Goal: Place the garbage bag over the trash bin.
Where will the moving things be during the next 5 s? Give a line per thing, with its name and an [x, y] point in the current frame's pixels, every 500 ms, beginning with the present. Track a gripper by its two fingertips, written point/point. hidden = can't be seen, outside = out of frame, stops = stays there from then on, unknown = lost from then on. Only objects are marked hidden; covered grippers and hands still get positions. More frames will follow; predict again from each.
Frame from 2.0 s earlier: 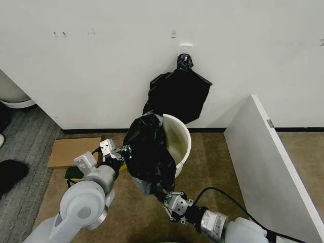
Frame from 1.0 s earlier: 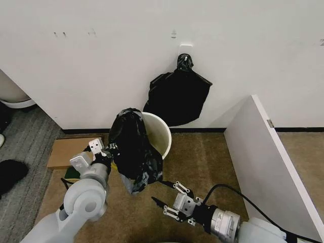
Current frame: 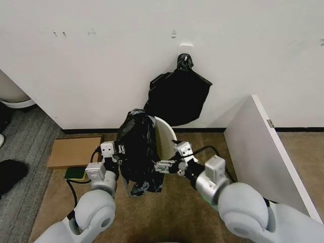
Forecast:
black garbage bag: [140, 152] [141, 152] [141, 152] [142, 151] [142, 151] [143, 151] [146, 150] [150, 147] [149, 144] [147, 142] [144, 139]
white trash bin: [150, 149] [151, 149] [151, 149] [152, 149] [153, 149] [152, 149] [151, 149] [152, 152] [150, 150] [148, 147] [146, 144]
robot's left gripper: [121, 139]/[122, 139] [123, 138]/[124, 138] [123, 138]/[125, 138] [123, 137]/[124, 137] [123, 138]/[124, 138] [123, 137]/[124, 137] [121, 141]/[122, 141] [122, 146]/[123, 146] [122, 145]/[123, 144] [123, 140]/[124, 140] [115, 140]/[116, 139]
robot's right gripper: [171, 143]/[150, 155] [155, 152]/[145, 156] [155, 154]/[155, 154] [162, 149]/[159, 150] [161, 151]/[154, 154] [161, 152]/[161, 152] [175, 143]/[175, 143] [183, 137]/[183, 137] [190, 140]/[190, 140] [192, 146]/[191, 146] [186, 157]/[186, 157]

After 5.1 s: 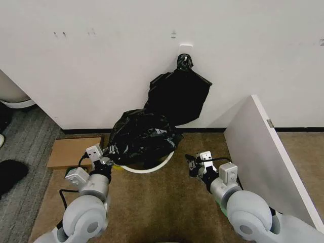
black garbage bag: [144, 139] [149, 144] [155, 149] [157, 152] [159, 153] [157, 151] [155, 149] [153, 146] [156, 150] [160, 153] [160, 154]
white trash bin: [145, 143] [150, 148] [155, 153] [157, 155] [159, 156] [157, 153] [156, 150] [154, 147] [157, 150] [160, 152] [160, 153]
robot's left gripper: [116, 140]/[117, 139] [121, 138]/[122, 138] [129, 139]/[130, 139] [132, 140]/[134, 140] [134, 140]/[136, 140] [135, 139]/[136, 139] [125, 135]/[126, 135] [126, 138]/[126, 138] [128, 143]/[129, 143] [132, 145]/[133, 144] [134, 146]/[135, 146]
robot's right gripper: [186, 156]/[186, 156] [198, 140]/[189, 143] [188, 152]/[170, 165] [184, 157]/[166, 168] [180, 158]/[168, 164] [178, 162]/[174, 164] [173, 161]/[173, 161] [162, 183]/[162, 183] [168, 197]/[168, 197] [178, 191]/[178, 191] [181, 190]/[181, 191]

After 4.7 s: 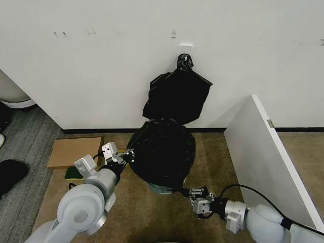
black garbage bag: [161, 154] [156, 152] [146, 150] [155, 156] [165, 166] [168, 170] [169, 171] [169, 171] [169, 170] [173, 172] [176, 173]
white trash bin: [161, 153] [157, 151] [147, 149] [156, 154] [164, 162] [167, 164] [168, 164] [167, 165] [167, 165] [171, 166] [175, 166]
robot's left gripper: [134, 147]/[135, 147] [128, 145]/[129, 145] [118, 143]/[119, 143] [129, 143]/[130, 143] [140, 147]/[141, 147] [146, 148]/[147, 148] [146, 148]/[147, 149] [147, 148]/[148, 148] [148, 147]/[149, 148] [150, 148]/[151, 148] [153, 148]/[154, 149]
robot's right gripper: [179, 190]/[179, 190] [180, 186]/[179, 188] [176, 178]/[173, 195] [190, 135]/[173, 151] [203, 128]/[188, 137] [197, 137]/[183, 149] [191, 134]/[178, 143] [187, 137]/[179, 142] [183, 141]/[183, 141] [190, 136]/[190, 136] [197, 136]/[197, 136]

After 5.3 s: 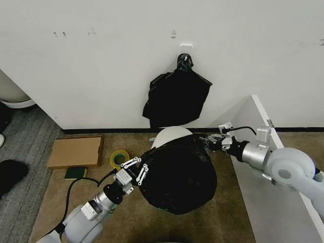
black garbage bag: [178, 174] [180, 175] [171, 169] [169, 166] [167, 163] [165, 161] stops
white trash bin: [177, 168] [179, 168] [170, 166] [169, 163] [167, 162] stops
robot's left gripper: [155, 149]/[156, 150] [156, 150]/[157, 151] [144, 143]/[145, 143] [143, 141]/[144, 142] [141, 142]/[142, 142] [130, 138]/[131, 139] [141, 144]/[142, 144] [142, 147]/[143, 147] [142, 146]/[144, 146] [144, 146]/[145, 146] [139, 145]/[140, 145]
robot's right gripper: [196, 135]/[196, 135] [192, 134]/[192, 134] [197, 135]/[193, 137] [201, 130]/[190, 131] [207, 121]/[195, 119] [192, 130]/[175, 137] [170, 168]/[163, 171] [162, 166]/[162, 166] [156, 168]/[156, 168] [155, 168]/[155, 168] [154, 162]/[154, 162]

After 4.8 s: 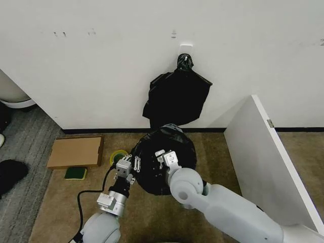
black garbage bag: [164, 160] [167, 162] [170, 164] [172, 165] [170, 164] [169, 164] [165, 162] [157, 159] stops
white trash bin: [164, 160] [167, 161] [171, 163] [173, 164] [172, 163] [171, 162] [167, 161] [158, 158] stops
robot's left gripper: [141, 146]/[143, 146] [142, 147]/[143, 148] [145, 146]/[146, 147] [146, 147]/[148, 147] [144, 147]/[145, 147] [143, 146]/[144, 147] [139, 147]/[140, 147] [132, 144]/[133, 144] [131, 147]/[132, 147] stops
robot's right gripper: [156, 165]/[156, 165] [154, 161]/[154, 161] [156, 160]/[156, 160] [156, 162]/[156, 162] [157, 161]/[157, 161] [161, 161]/[161, 161] [160, 159]/[159, 159] [175, 152]/[165, 156] [184, 144]/[164, 154] [190, 150]/[172, 158] [190, 155]/[181, 159]

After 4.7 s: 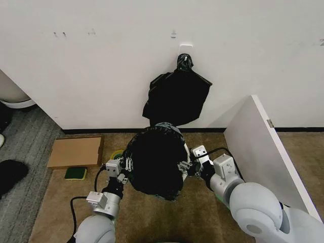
robot's right gripper: [190, 151]/[176, 158] [189, 154]/[183, 157] [187, 154]/[187, 154] [188, 153]/[185, 155] [188, 155]/[184, 157] [187, 155]/[186, 155] [190, 155]/[181, 160] [195, 152]/[179, 161] [189, 156]/[184, 158] [189, 156]/[189, 156] [199, 148]/[199, 148]

